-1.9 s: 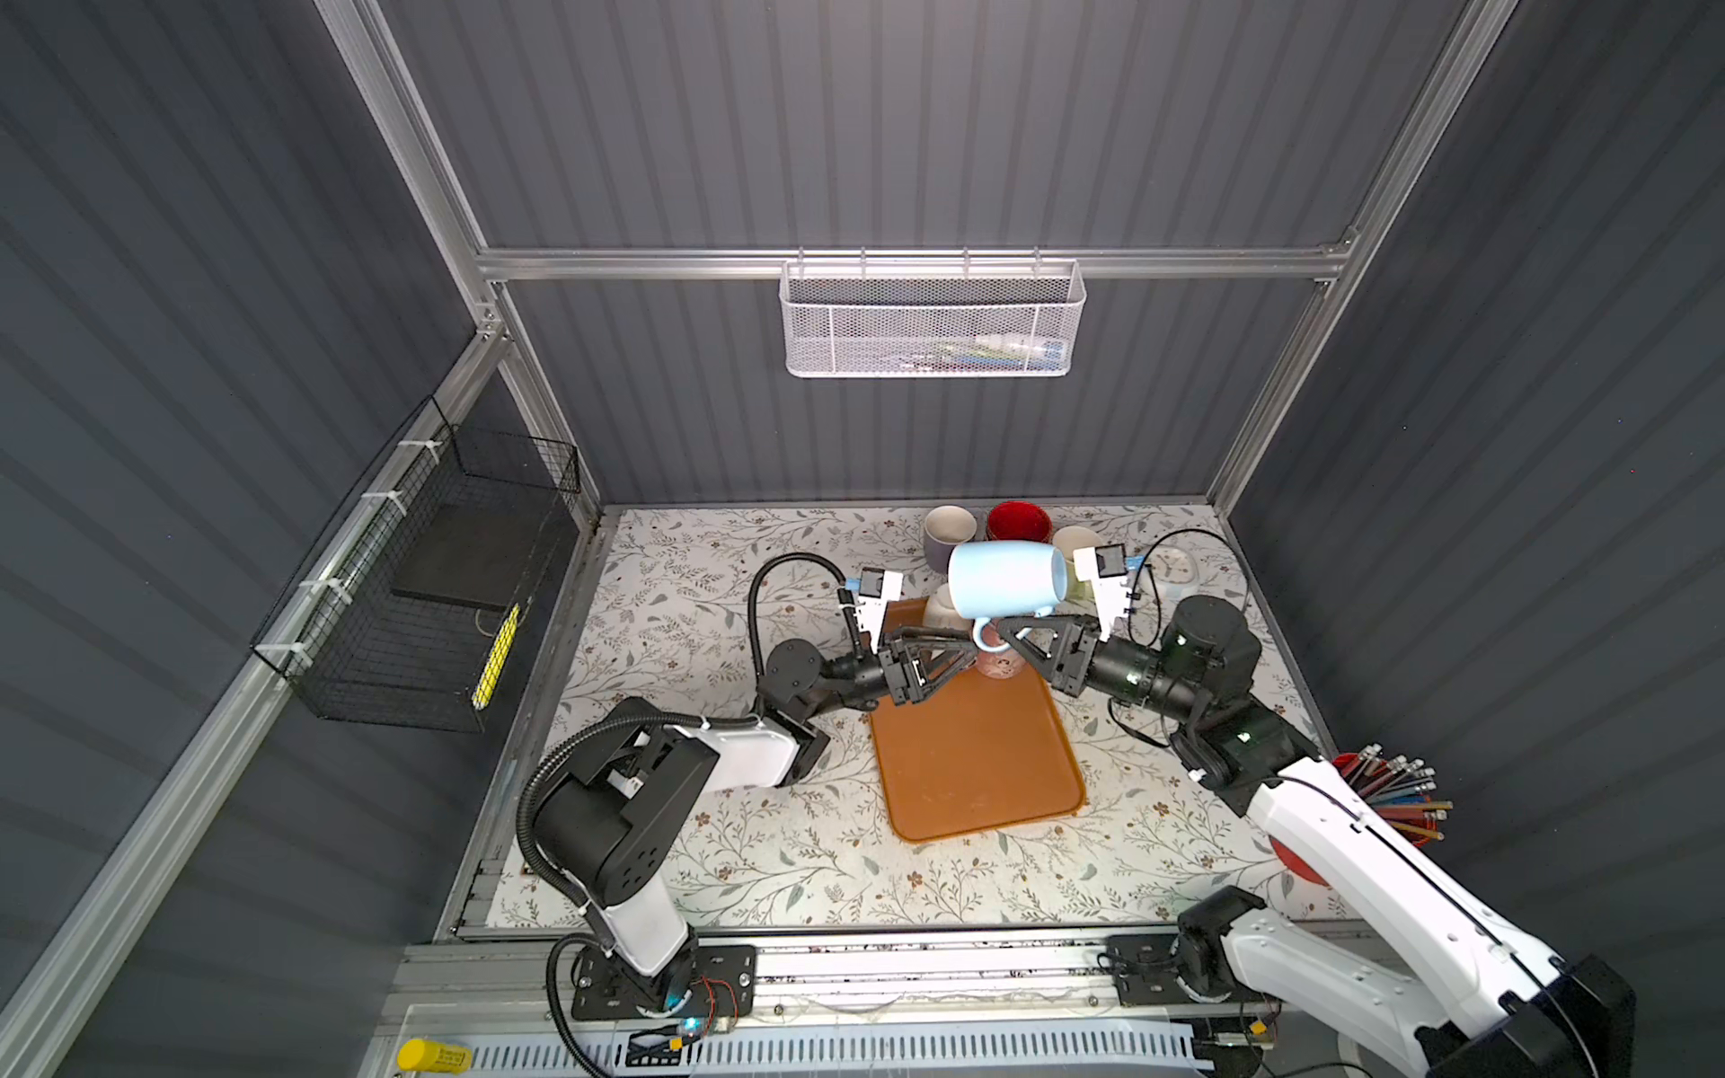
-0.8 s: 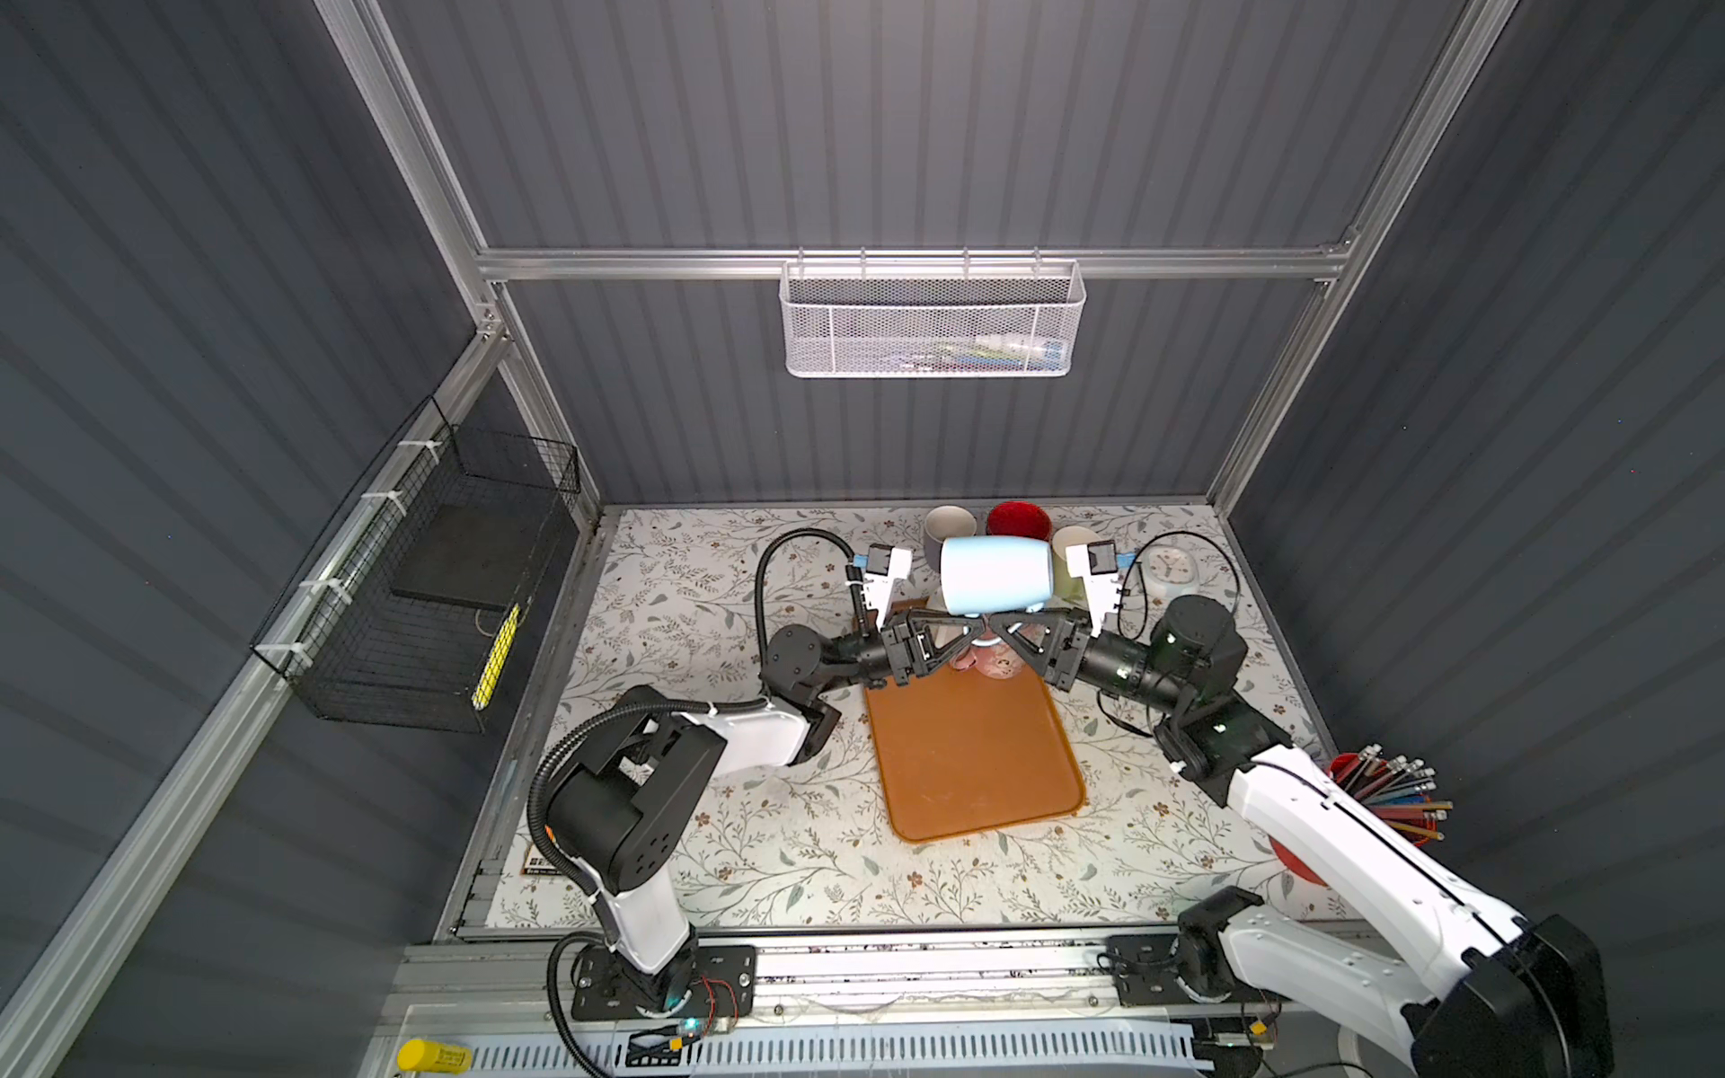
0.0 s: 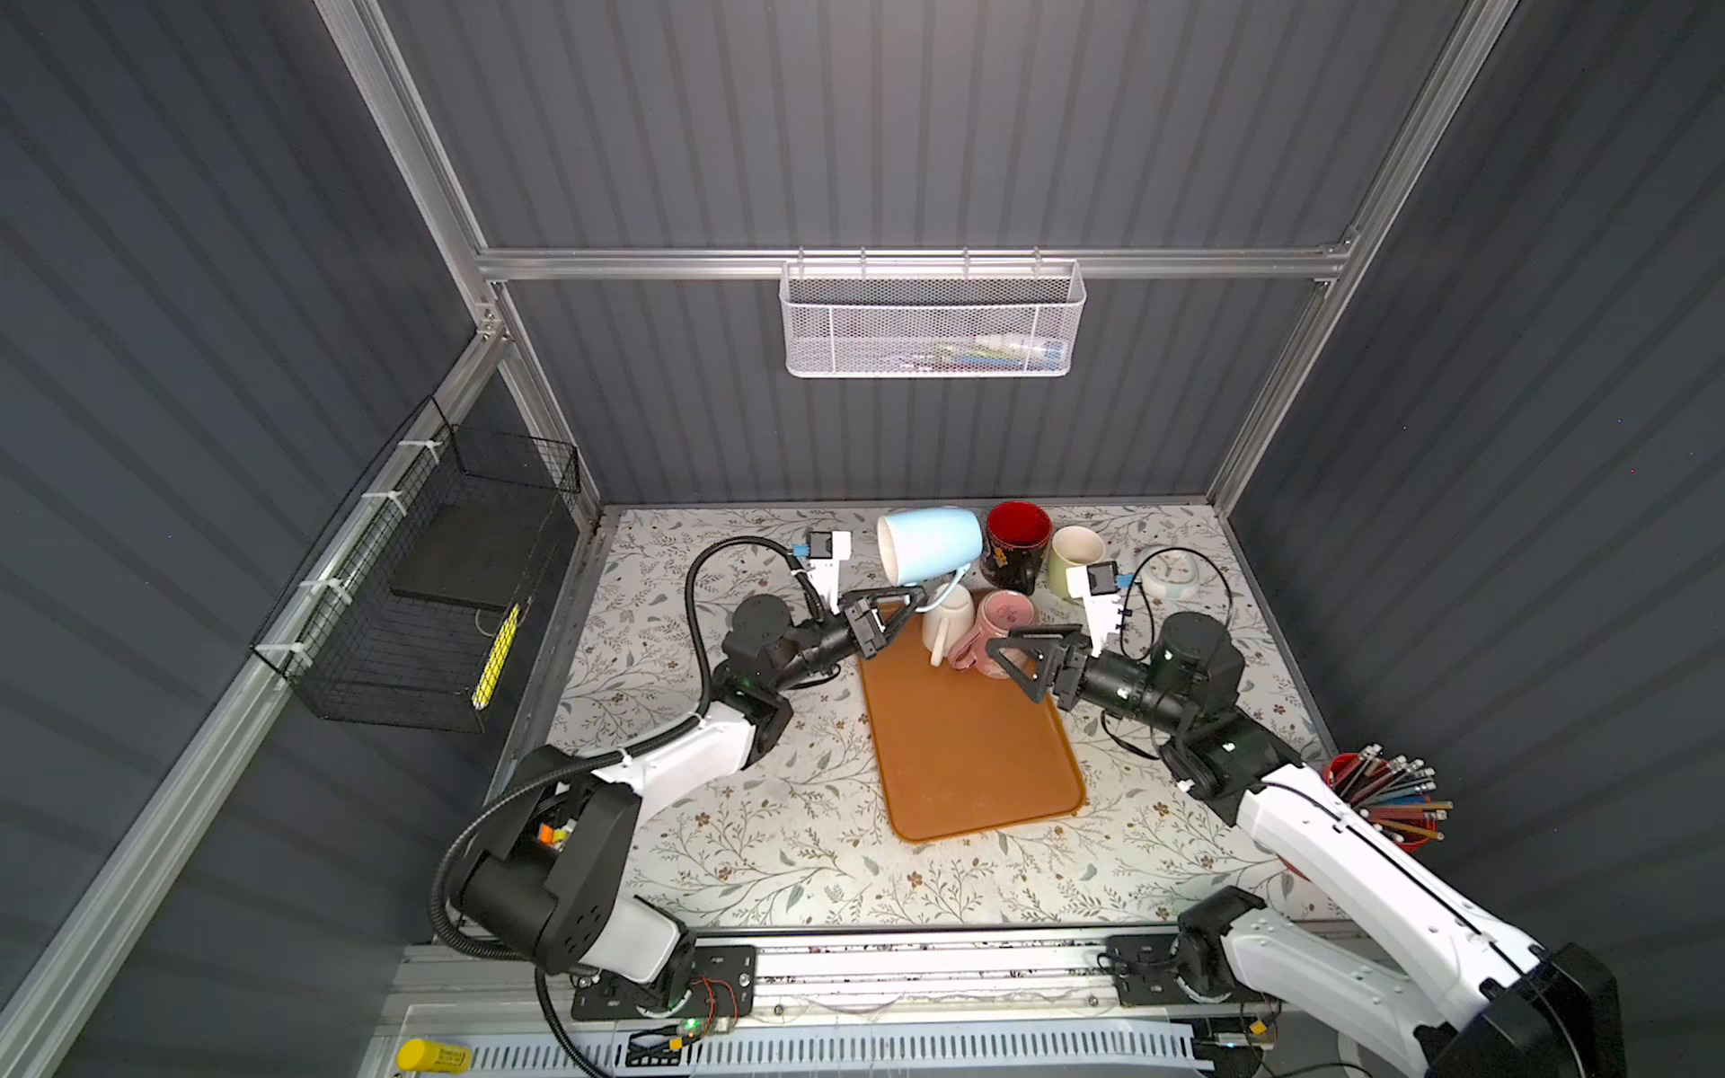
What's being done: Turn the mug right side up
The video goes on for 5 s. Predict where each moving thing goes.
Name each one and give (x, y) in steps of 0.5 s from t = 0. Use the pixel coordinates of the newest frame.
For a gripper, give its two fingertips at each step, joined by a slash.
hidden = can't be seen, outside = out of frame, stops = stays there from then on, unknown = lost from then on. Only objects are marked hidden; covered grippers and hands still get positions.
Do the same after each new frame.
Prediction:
light blue mug: (930, 547) (881, 509) (884, 520) (880, 530) stops
robot's left gripper: (921, 591)/(924, 592) (872, 548)/(880, 548) (863, 556)/(870, 557) (864, 553)/(871, 554) (867, 563)/(874, 564) (868, 564)/(876, 565) (862, 557)/(887, 561) (837, 528)/(888, 536) (838, 607)/(901, 622) (802, 628)/(871, 639) (796, 633)/(866, 643)
robot's right gripper: (987, 647)/(1007, 634) (1001, 662)/(1028, 655) (1007, 674)/(1038, 670) (1004, 679)/(1035, 676) (999, 683)/(1030, 681) (996, 684)/(1028, 683) (995, 682)/(1028, 682) (1002, 660)/(1049, 673) (975, 622)/(1034, 646) (977, 630)/(1033, 664) (973, 631)/(1027, 665)

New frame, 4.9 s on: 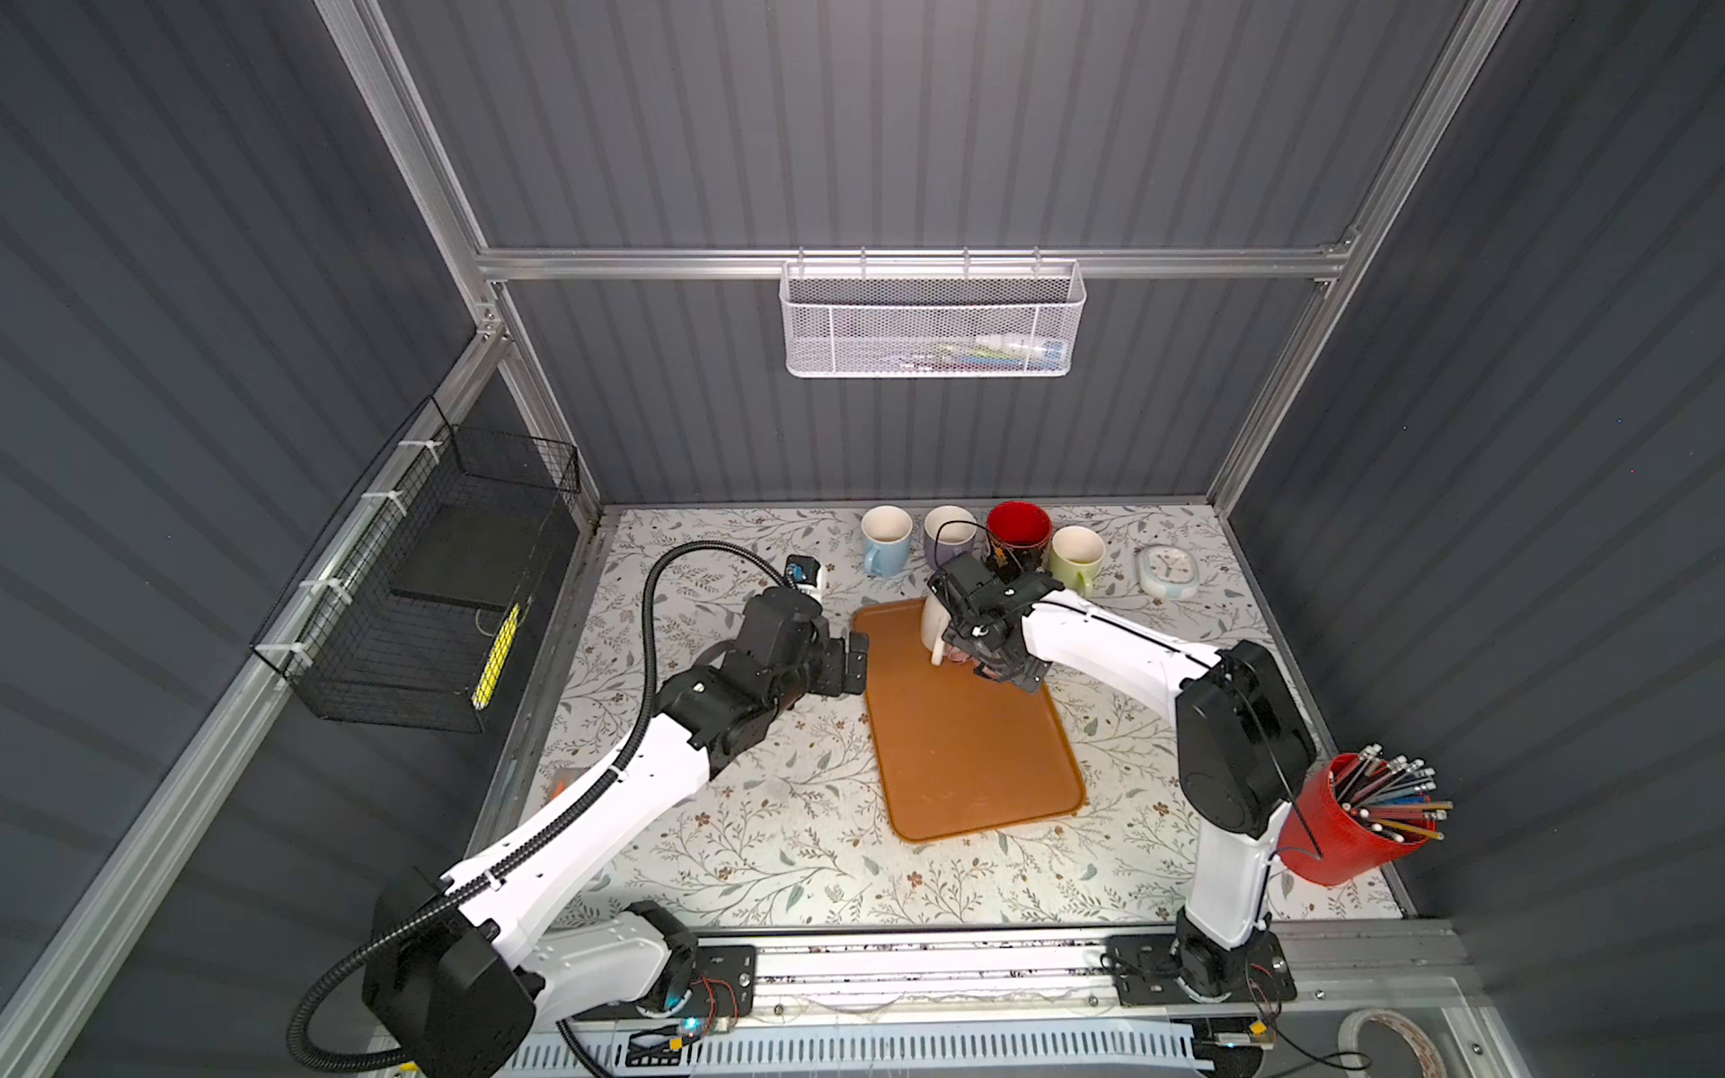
robot's left gripper: (796, 633)/(866, 643) (796, 633)/(866, 643) (792, 636)/(864, 646) (787, 641)/(859, 651) (804, 645)/(874, 655) (831, 616)/(900, 626) (812, 597)/(884, 606) stops
robot's right gripper: (972, 631)/(1026, 665) (978, 620)/(1032, 657) (971, 615)/(1022, 653) (976, 630)/(1027, 667) (996, 666)/(1054, 695) (999, 665)/(1058, 679) (994, 664)/(1045, 669) (990, 676)/(1033, 679) (993, 664)/(1025, 665) stops

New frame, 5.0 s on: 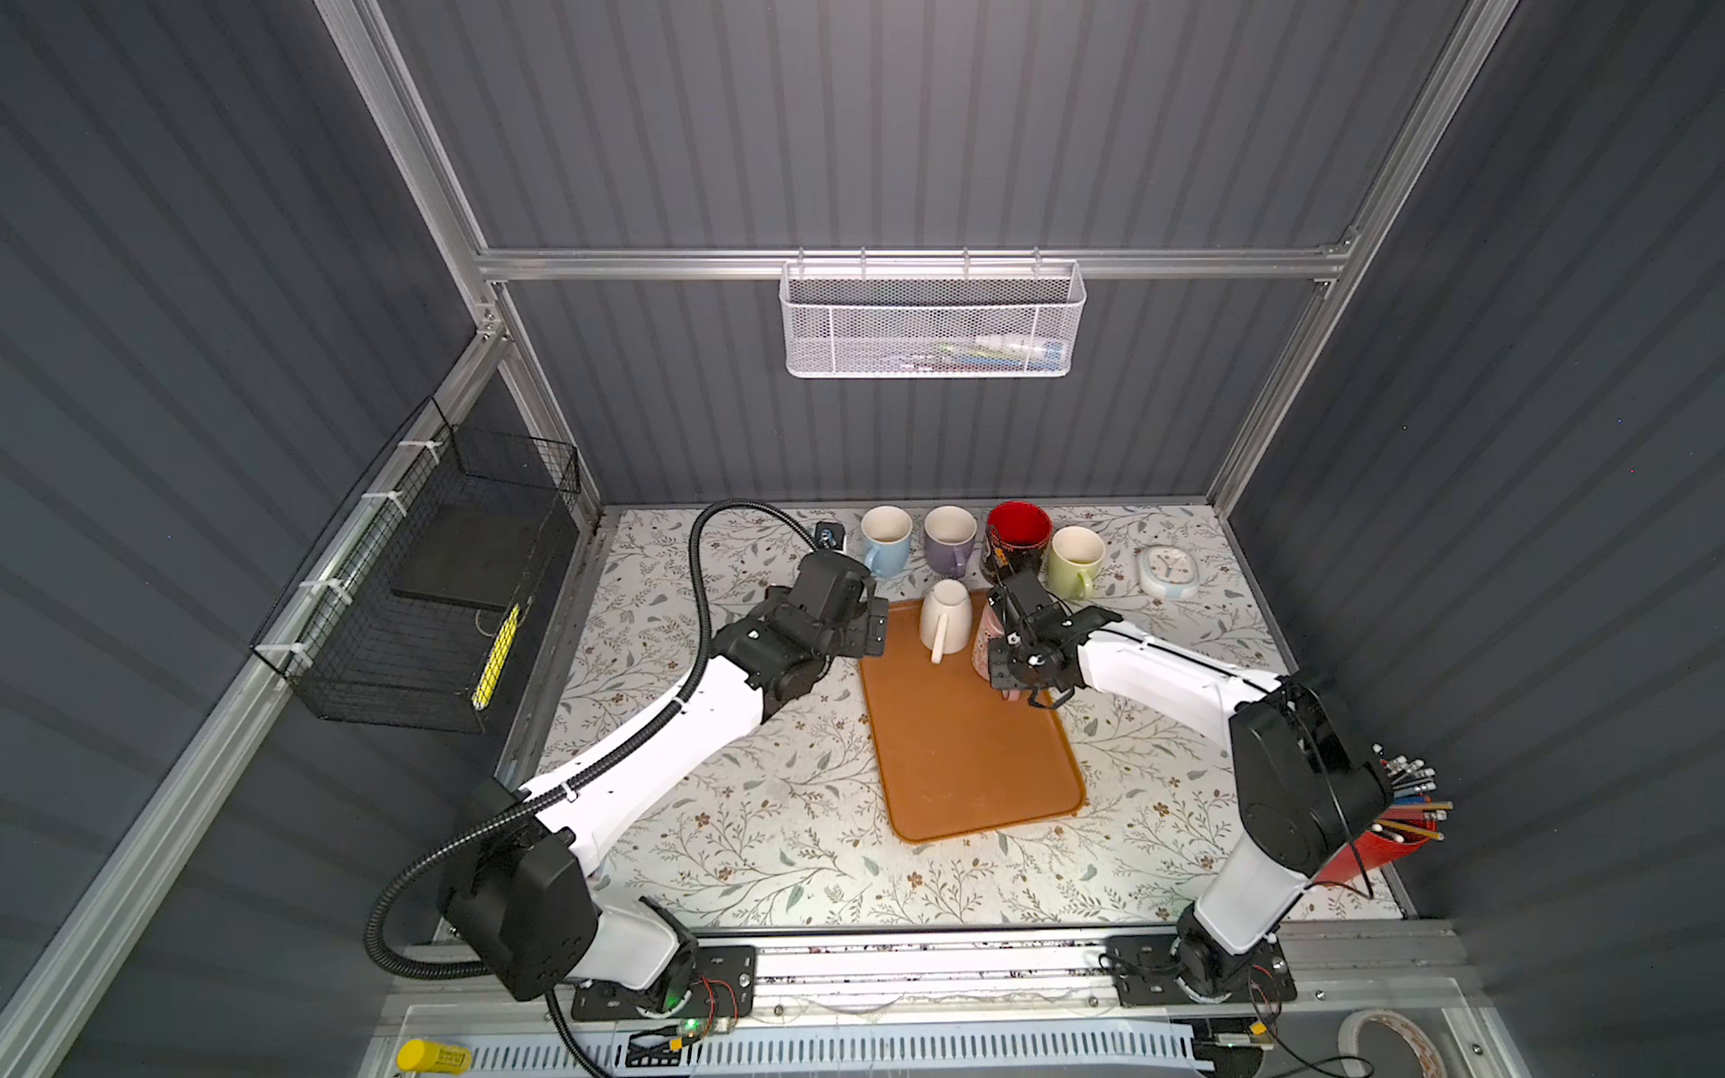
pink patterned mug: (1003, 644) (1003, 649) (1008, 644) (1016, 641) (1010, 610) (989, 574) (968, 517) (962, 507) (960, 518) (966, 524) (946, 530)
robot's left gripper: (801, 600)/(873, 609) (816, 594)/(887, 599) (838, 587)/(907, 591) (850, 572)/(918, 573) (833, 584)/(892, 582) (873, 615)/(898, 613) (914, 594)/(929, 604) (933, 589)/(945, 593) (943, 574)/(957, 584) (945, 574)/(950, 577) (935, 579)/(940, 581)
robot's right gripper: (1006, 665)/(1015, 665) (1013, 675)/(1022, 675) (1019, 668)/(1028, 668) (1026, 669)/(1035, 669) (1016, 659)/(1024, 660) (995, 613)/(1000, 613) (972, 562)/(975, 563) (967, 554)/(968, 554) (966, 567)/(967, 567) (967, 576)/(968, 575) (963, 583)/(965, 578)

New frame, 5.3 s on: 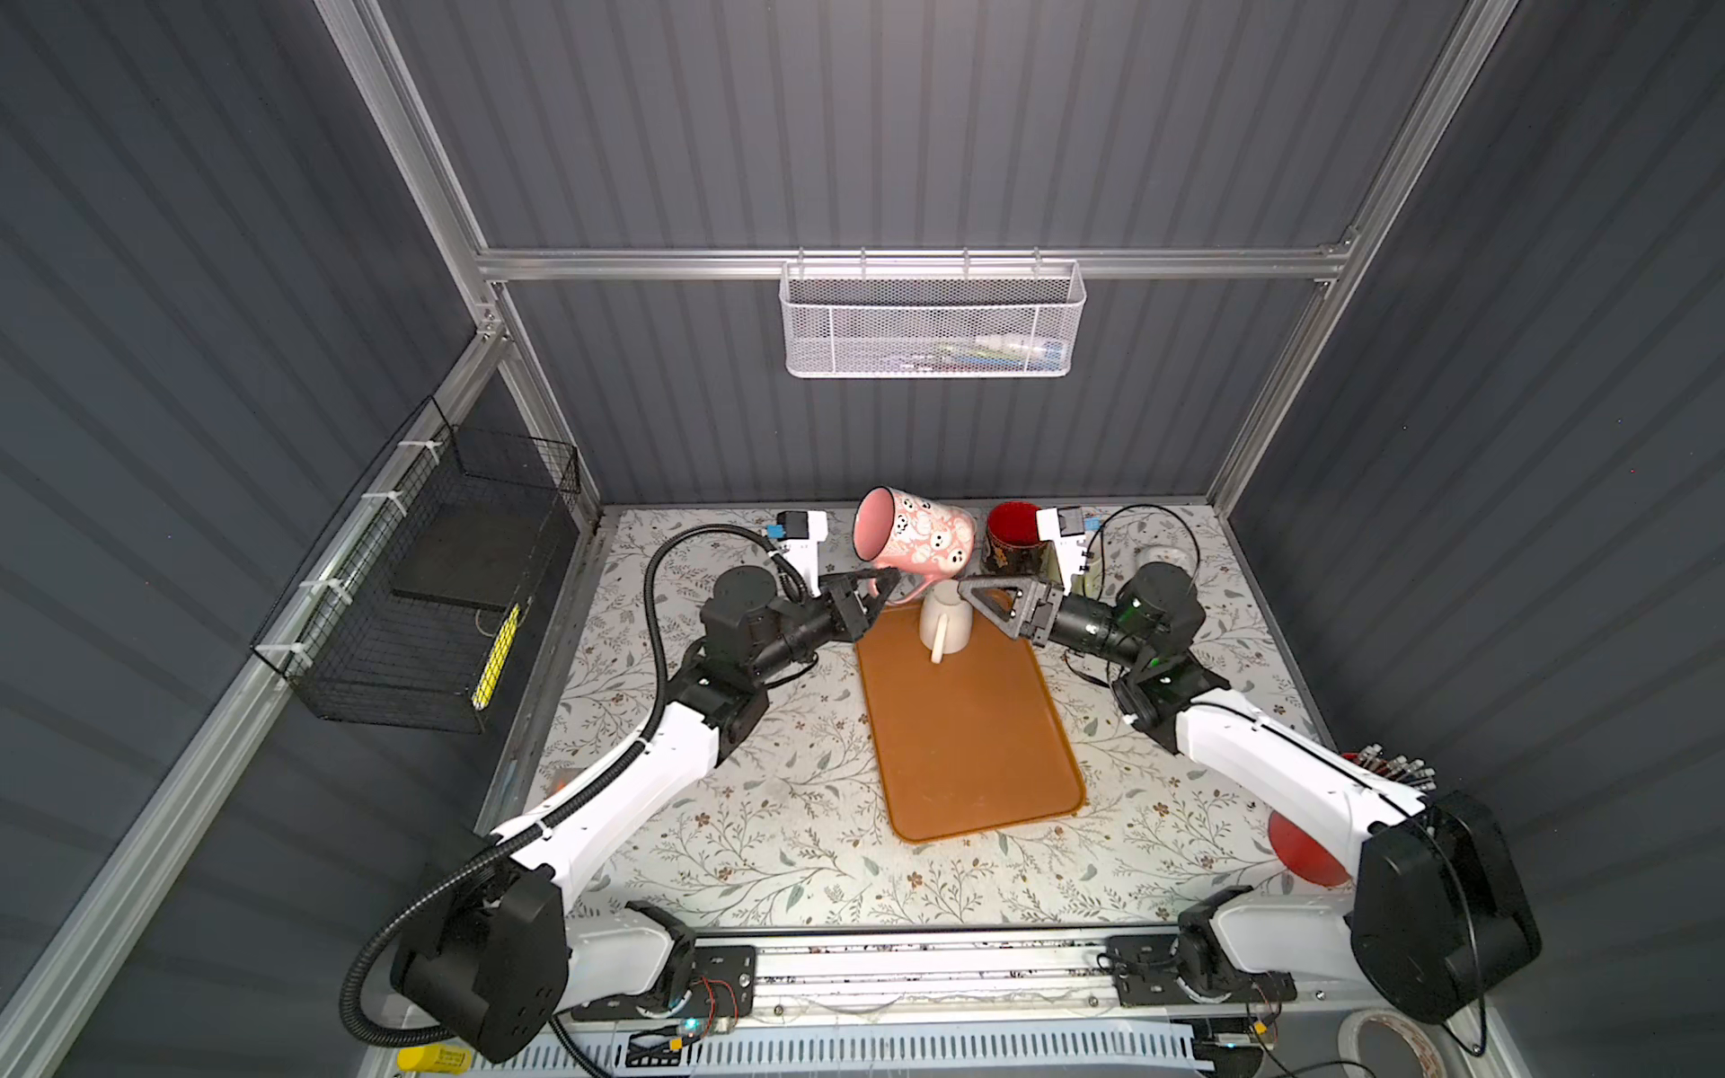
pink patterned mug: (914, 536) (834, 550) (798, 555) (814, 543) stops
robot's left gripper: (887, 573)/(895, 572) (803, 609)/(814, 607) (784, 586)/(796, 586) (807, 560)/(818, 561) (805, 550)/(816, 550) (816, 548)/(826, 549) (803, 542)/(831, 543) (764, 540)/(822, 534) (753, 575)/(813, 556) (756, 602)/(813, 583) (772, 616)/(827, 598)
robot's right gripper: (959, 592)/(964, 585) (961, 612)/(973, 606) (959, 626)/(972, 619) (962, 631)/(978, 618) (954, 637)/(971, 625) (956, 629)/(973, 620) (967, 602)/(1001, 605) (959, 610)/(1013, 615) (936, 615)/(986, 618) (933, 623)/(971, 628) (953, 631)/(973, 634)

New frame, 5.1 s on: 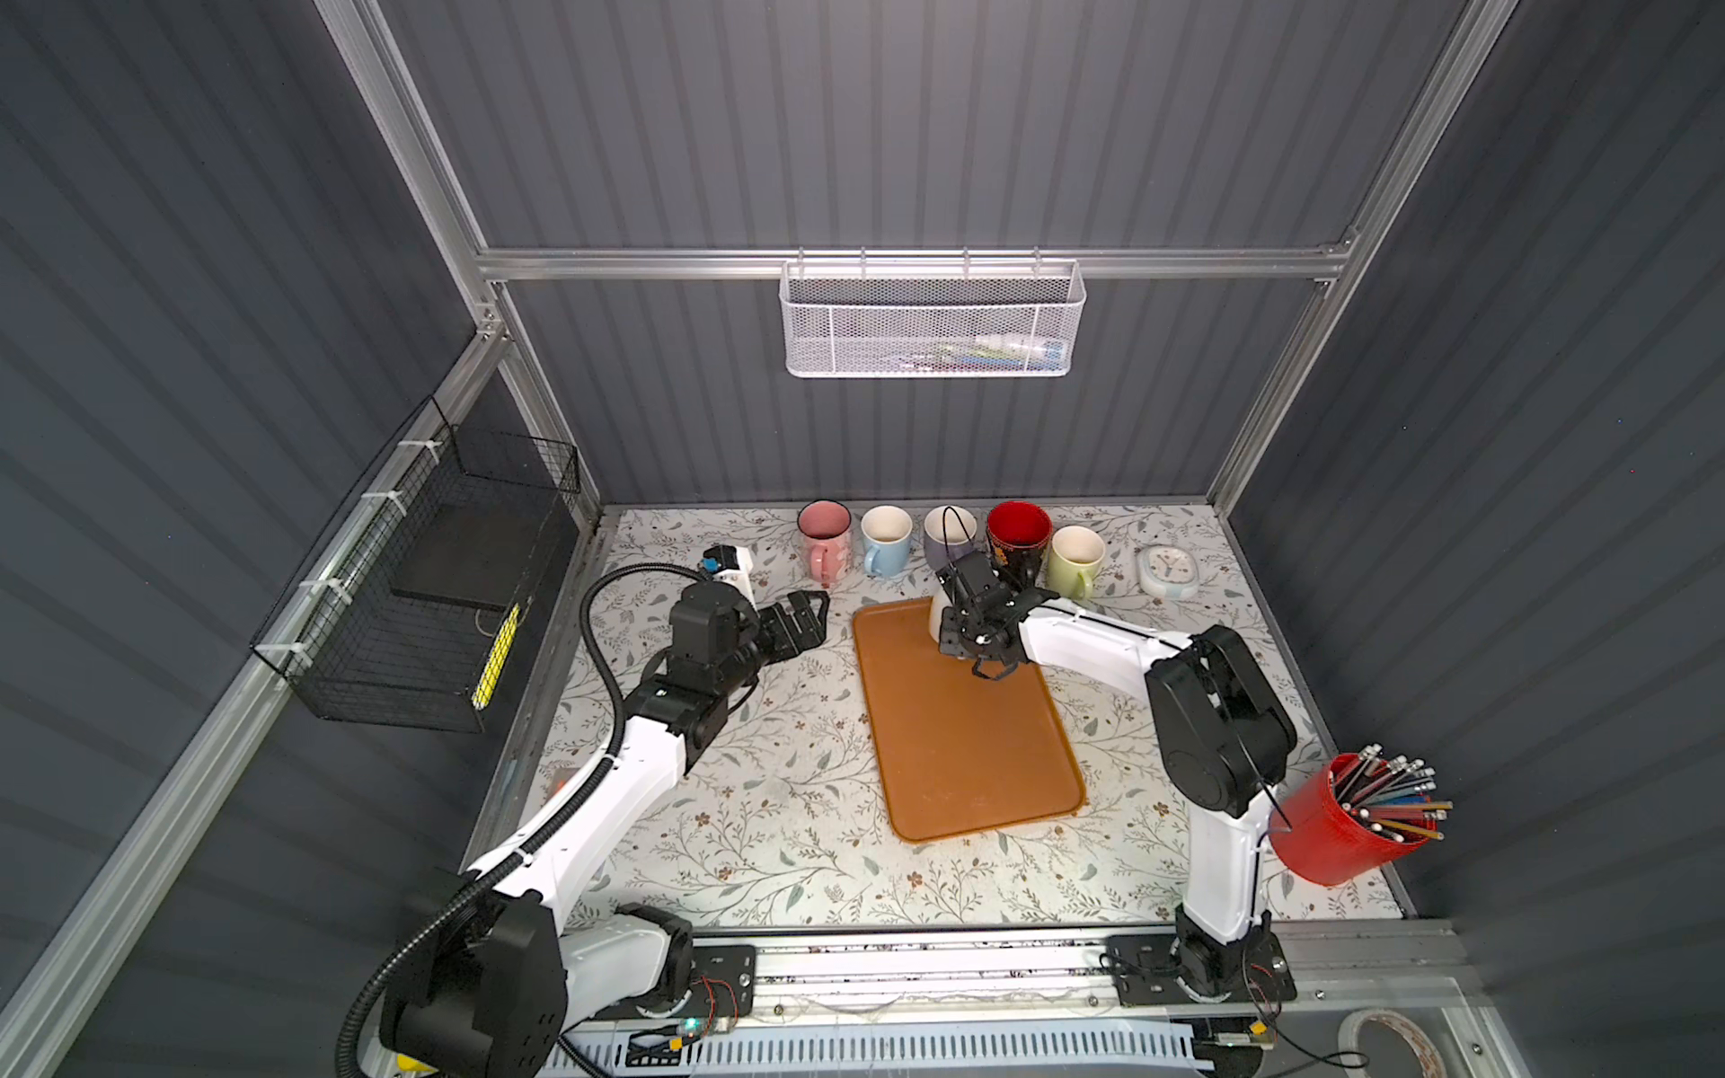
white mug: (952, 617) (953, 616) (954, 615) (954, 614) (952, 604) (952, 576) (929, 562) (910, 559) stops
robot's left gripper: (772, 616)/(827, 598) (777, 617)/(832, 599) (790, 617)/(844, 600) (806, 615)/(860, 601) (821, 624)/(871, 614) (861, 646)/(881, 642) (888, 623)/(897, 625) (895, 613)/(901, 617) (897, 604)/(902, 609) stops
robot's right gripper: (952, 632)/(972, 634) (954, 625)/(973, 626) (955, 626)/(965, 626) (959, 627)/(966, 627) (961, 624)/(967, 624) (957, 607)/(963, 606) (937, 595)/(940, 593) (917, 594)/(919, 594) stops

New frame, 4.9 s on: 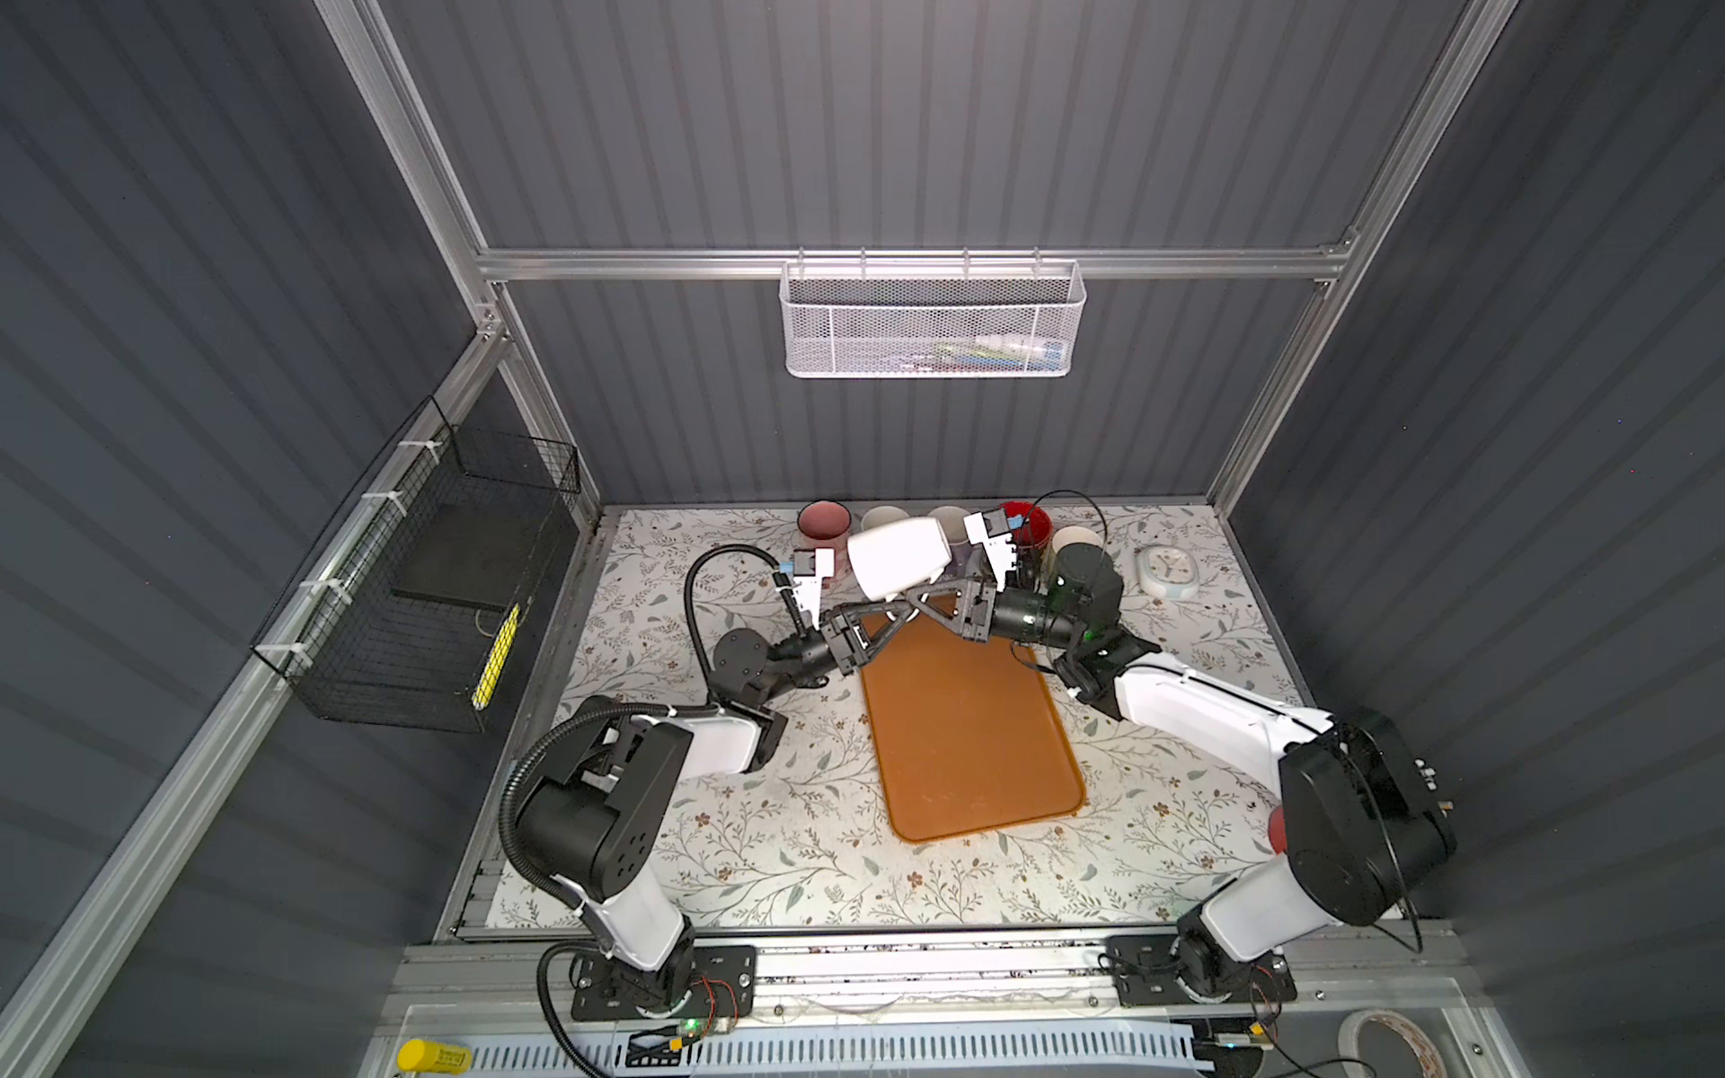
white mug: (900, 558) (903, 558) (895, 561) (845, 549) (794, 540) (769, 544) stops
robot's left gripper: (909, 605)/(912, 608) (909, 605)/(910, 607) (898, 604)/(899, 605) (856, 585)/(861, 585) (797, 587)/(805, 585) (762, 602)/(771, 602) (755, 581)/(763, 581) (761, 583)/(768, 583) (760, 583)/(767, 583) (751, 583)/(776, 583) (726, 562)/(778, 559)
robot's right gripper: (906, 599)/(908, 597) (909, 598)/(910, 597) (902, 618)/(910, 609) (923, 626)/(943, 614) (941, 635)/(976, 627) (954, 644)/(998, 639) (955, 644)/(1001, 639) (954, 642)/(1000, 638) (953, 643)/(1000, 639) (956, 642)/(1004, 637) (991, 617)/(1044, 612)

